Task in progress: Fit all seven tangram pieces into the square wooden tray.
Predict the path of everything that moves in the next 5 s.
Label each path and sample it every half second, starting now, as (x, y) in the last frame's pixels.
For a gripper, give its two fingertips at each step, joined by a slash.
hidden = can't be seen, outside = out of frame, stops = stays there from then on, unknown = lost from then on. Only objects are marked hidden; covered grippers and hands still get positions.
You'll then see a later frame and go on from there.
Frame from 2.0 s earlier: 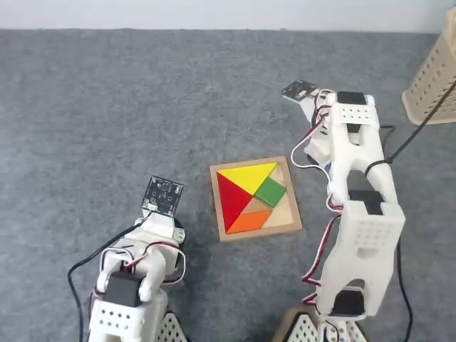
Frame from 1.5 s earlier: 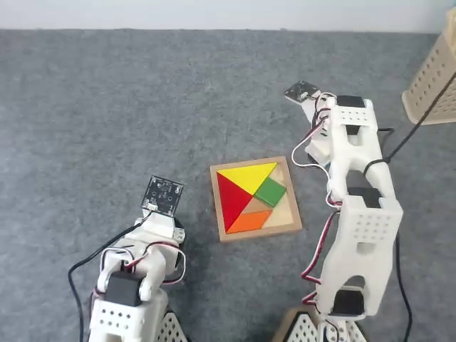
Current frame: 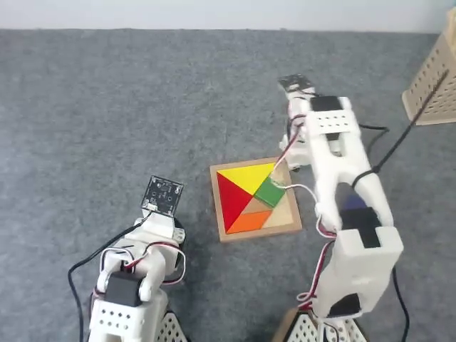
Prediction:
small blue triangle: hidden hidden hidden (329, 162) (329, 161) (326, 161) (302, 167) (275, 172) (276, 174) stops
right gripper: (302, 164)/(322, 157) (308, 162)/(327, 156) (314, 160)/(332, 155) (319, 159)/(336, 154) (319, 157)/(337, 153) (315, 157)/(333, 154) (290, 163)/(309, 159) (264, 169)/(282, 164) (264, 171)/(283, 166) (266, 172)/(284, 167) (268, 171)/(287, 167)

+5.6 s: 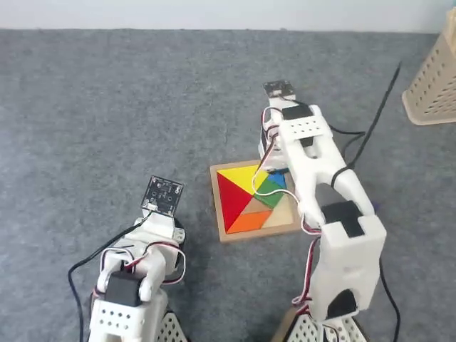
right gripper: (270, 171)/(290, 167) (310, 180)/(330, 177) (350, 191)/(370, 191) (390, 215)/(409, 221) (349, 195)/(369, 197) (338, 193)/(364, 196) (343, 198)/(370, 204) (349, 198)/(374, 206) (352, 199)/(375, 207) (350, 202)/(374, 208) (344, 201)/(368, 203)

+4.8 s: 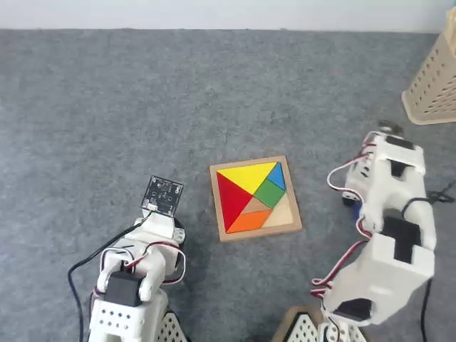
purple triangle: (363, 209) (340, 201) (325, 197) (323, 199) (324, 197) (331, 200) (325, 213) (326, 236) (326, 240) (326, 240) (327, 234)
right gripper: (350, 204)/(374, 208) (336, 198)/(359, 195) (321, 193)/(345, 187) (310, 193)/(334, 189) (309, 195)/(334, 191) (318, 198)/(341, 193) (316, 210)/(336, 197) (323, 224)/(338, 207) (329, 238)/(347, 224) (338, 251)/(357, 239) (350, 227)/(370, 222)

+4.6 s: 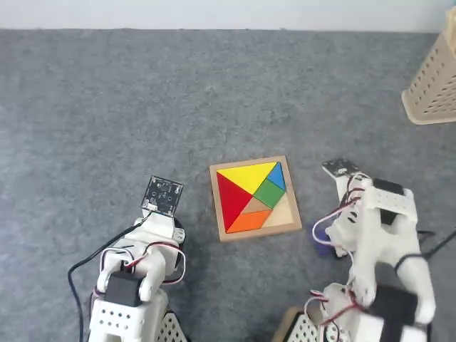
purple triangle: (326, 240) (327, 233) (328, 232) (328, 232) (328, 232) (324, 227) (322, 226) (319, 225) (326, 222) (331, 194) (312, 203)
right gripper: (340, 254)/(359, 242) (352, 220)/(372, 217) (341, 202)/(362, 200) (325, 219)/(346, 217) (322, 221)/(345, 221) (327, 208)/(347, 210) (326, 206)/(348, 209) (305, 221)/(332, 220) (316, 217)/(339, 219) (322, 187)/(345, 189) (305, 186)/(329, 187)

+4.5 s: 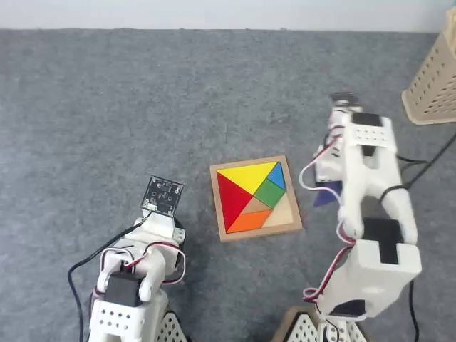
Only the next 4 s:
purple triangle: (331, 194) (312, 203) (294, 212) (279, 218) (280, 216) stops
right gripper: (322, 187)/(345, 189) (305, 186)/(329, 187) (288, 185)/(313, 184) (275, 185)/(300, 184) (277, 193)/(298, 190) (279, 201)/(296, 196) (294, 211)/(308, 206) (318, 223)/(329, 220) (338, 232)/(346, 232)

